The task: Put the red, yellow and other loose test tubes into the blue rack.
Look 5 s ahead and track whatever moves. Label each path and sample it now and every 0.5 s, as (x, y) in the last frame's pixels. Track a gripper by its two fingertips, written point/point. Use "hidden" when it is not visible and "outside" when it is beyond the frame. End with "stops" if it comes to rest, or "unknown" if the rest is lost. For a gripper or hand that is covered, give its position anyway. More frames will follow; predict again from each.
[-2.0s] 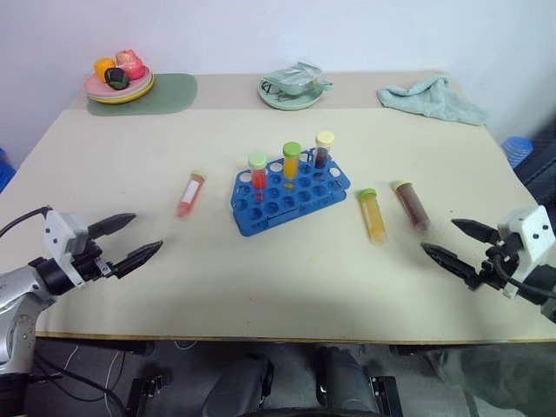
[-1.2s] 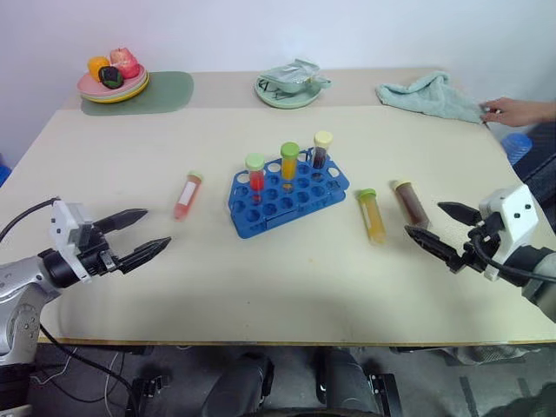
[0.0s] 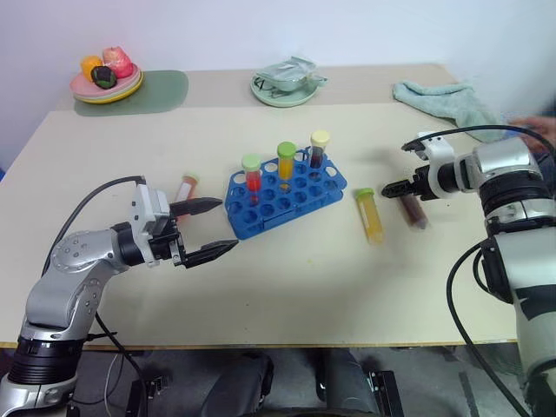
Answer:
brown test tube with cream cap: (409, 204) (410, 201) (325, 183) (320, 157) (317, 155) (310, 157) (306, 162) (309, 170) (310, 170) (311, 169) hidden
yellow test tube with green cap: (369, 215) (365, 214) (362, 214) (351, 212) hidden hidden hidden (342, 206) (343, 206) (344, 206) (321, 185)
red test tube with pale green cap: (183, 198) (179, 199) (177, 199) (168, 202) (164, 203) stops
blue test tube rack: (285, 195) (281, 195) (278, 195) (269, 194) (264, 194) (262, 193) (262, 193) (264, 195) stops
light teal towel: (452, 106) (443, 104) (440, 103) (425, 103) (419, 101) stops
left gripper: (223, 202)/(240, 241) (222, 202)/(240, 242) (216, 201)/(235, 236) (211, 194)/(230, 228) (209, 194)/(230, 229) (209, 195)/(231, 230) (211, 196)/(233, 231) (221, 196)/(240, 231) (235, 198)/(254, 232) (231, 202)/(254, 234) (228, 202)/(249, 235)
right gripper: (381, 194)/(387, 186) (388, 195)/(395, 187) (306, 174)/(321, 162) (307, 141)/(328, 136) (305, 139)/(326, 136) (299, 144)/(319, 141) (299, 148)/(322, 140) (334, 143)/(355, 129) (341, 197)/(348, 192) (329, 202)/(335, 193) (304, 180)/(318, 169)

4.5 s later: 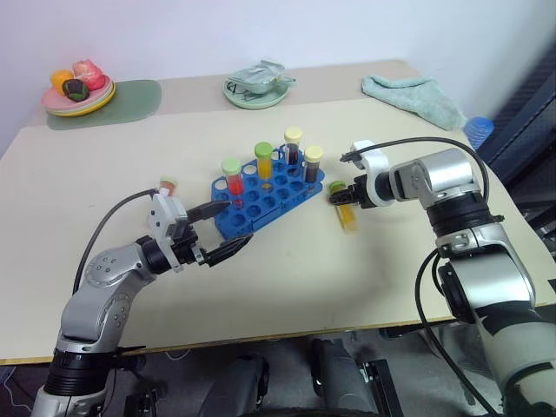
yellow test tube with green cap: (344, 206) (321, 185) (297, 165) (286, 159) (279, 164) (276, 170) (276, 184) (283, 185) stops
light teal towel: (416, 99) (417, 100) (418, 101) (414, 100) (410, 99) (406, 99) (403, 98) (414, 100) stops
left gripper: (231, 202)/(254, 234) (228, 202)/(249, 235) (225, 202)/(245, 235) (214, 202)/(236, 233) (204, 200)/(227, 230) (194, 198)/(220, 225) (180, 191)/(211, 212) (143, 176)/(181, 178) (176, 179)/(184, 185) (172, 183)/(180, 195) (170, 186)/(177, 200)
right gripper: (329, 202)/(335, 193) (304, 180)/(318, 169) (280, 158)/(300, 145) (270, 147)/(291, 140) (265, 152)/(286, 147) (264, 159)/(284, 153) (263, 170)/(286, 157) (299, 193)/(317, 167) (335, 203)/(344, 171) (326, 188)/(333, 152) (311, 171)/(319, 134)

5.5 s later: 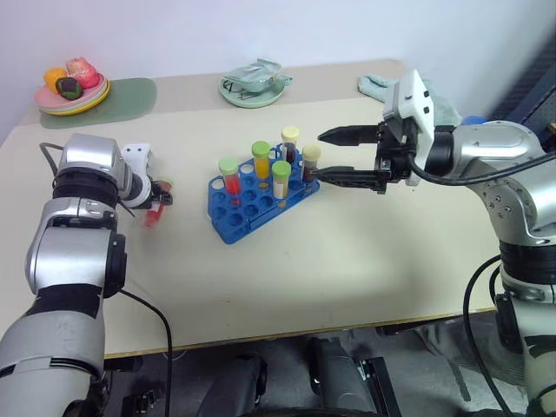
red test tube with pale green cap: (157, 204) (180, 201) (210, 188) (254, 180) (257, 180) (262, 182) (268, 182) (267, 182) (262, 182) (262, 183) (262, 186)
left gripper: (165, 191)/(172, 202) (180, 193)/(194, 201) (205, 184)/(224, 192) (247, 175)/(266, 182) (251, 175)/(269, 181) (256, 176)/(275, 183) (261, 177)/(280, 183) (261, 178)/(279, 185) (256, 177)/(275, 184) (255, 178)/(274, 186) (255, 181)/(274, 189)
right gripper: (309, 173)/(317, 138) (310, 183)/(318, 150) (313, 192)/(325, 162) (328, 199)/(346, 173) (337, 204)/(358, 181) (339, 201)/(361, 177) stops

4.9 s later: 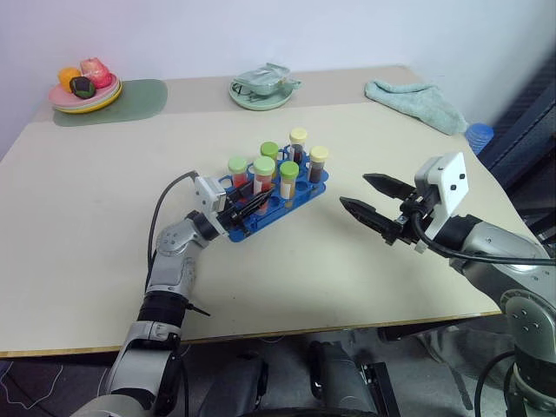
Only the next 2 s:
red test tube with pale green cap: (262, 186) (261, 188) (261, 193) (258, 195) (256, 204)
left gripper: (255, 181)/(275, 189) (255, 182)/(274, 190) (256, 188)/(272, 198) (250, 192)/(271, 208) (237, 207)/(255, 233)

